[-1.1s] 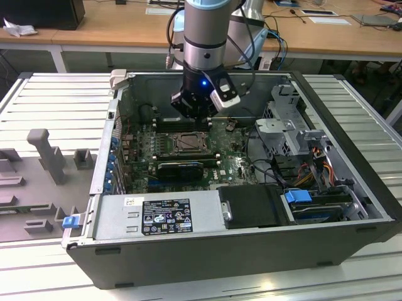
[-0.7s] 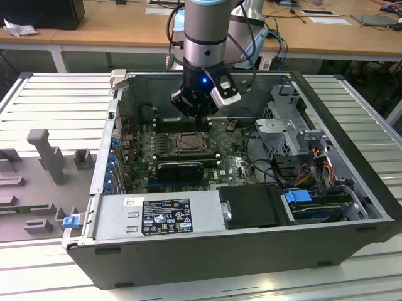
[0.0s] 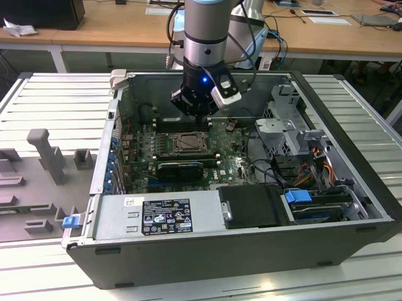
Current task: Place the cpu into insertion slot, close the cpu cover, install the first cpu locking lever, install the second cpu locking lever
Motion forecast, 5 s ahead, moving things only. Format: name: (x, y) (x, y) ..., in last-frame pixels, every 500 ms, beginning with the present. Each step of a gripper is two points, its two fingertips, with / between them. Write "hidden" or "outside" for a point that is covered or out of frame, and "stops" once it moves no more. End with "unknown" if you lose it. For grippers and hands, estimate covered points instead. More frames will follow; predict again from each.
gripper: (198, 127)/(198, 127) (198, 128)/(198, 128) (198, 129)/(198, 129) (199, 131)/(199, 131) (199, 133)/(199, 133) (199, 135)/(199, 135) (200, 140)/(200, 140) (200, 143)/(199, 143) (193, 145)/(192, 145) (182, 149)/(182, 149) (181, 153)/(181, 153)

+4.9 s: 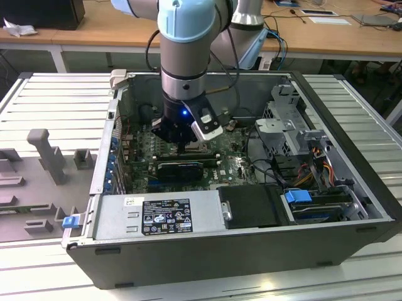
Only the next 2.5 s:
gripper: (181, 152)/(181, 152) (179, 153)/(178, 153) (176, 154)/(176, 154) (173, 154)/(173, 154) stops

